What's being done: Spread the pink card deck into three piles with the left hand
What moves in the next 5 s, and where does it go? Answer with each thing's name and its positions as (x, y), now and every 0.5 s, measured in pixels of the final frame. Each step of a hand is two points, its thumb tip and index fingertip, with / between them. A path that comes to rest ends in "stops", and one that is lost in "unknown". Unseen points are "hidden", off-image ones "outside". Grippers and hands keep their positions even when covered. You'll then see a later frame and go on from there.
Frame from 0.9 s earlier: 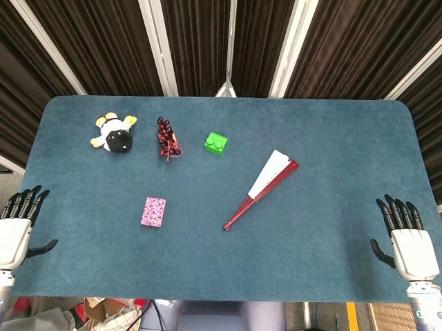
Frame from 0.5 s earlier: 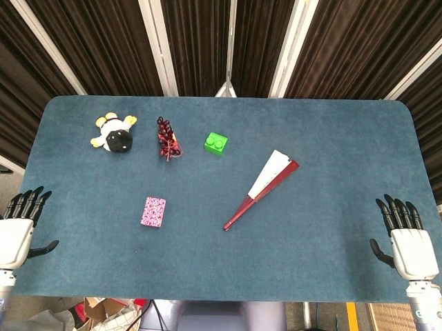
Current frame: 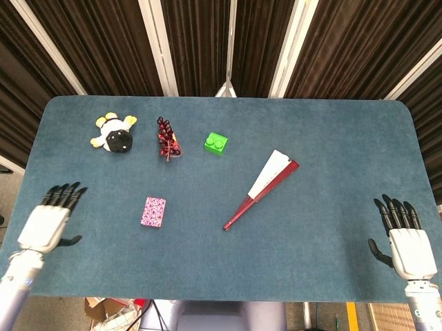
pink card stack: (153, 212) (153, 212) (154, 212) (154, 213) (140, 210) (125, 211) (123, 215) (122, 215) (122, 216) (123, 217) (115, 211)
pink card stack: (153, 212) (153, 212) (154, 213) (154, 213) (141, 210) (125, 212) (123, 216) stops
left robot hand: (82, 237)/(87, 188) (117, 233)/(128, 191) (143, 230)/(155, 194) (149, 229)/(161, 195) (136, 226)/(147, 191) (120, 229)/(131, 194) (119, 232)/(129, 198) (118, 233)/(128, 198) (116, 234)/(126, 199) (119, 233)/(128, 199) (112, 228)/(121, 193)

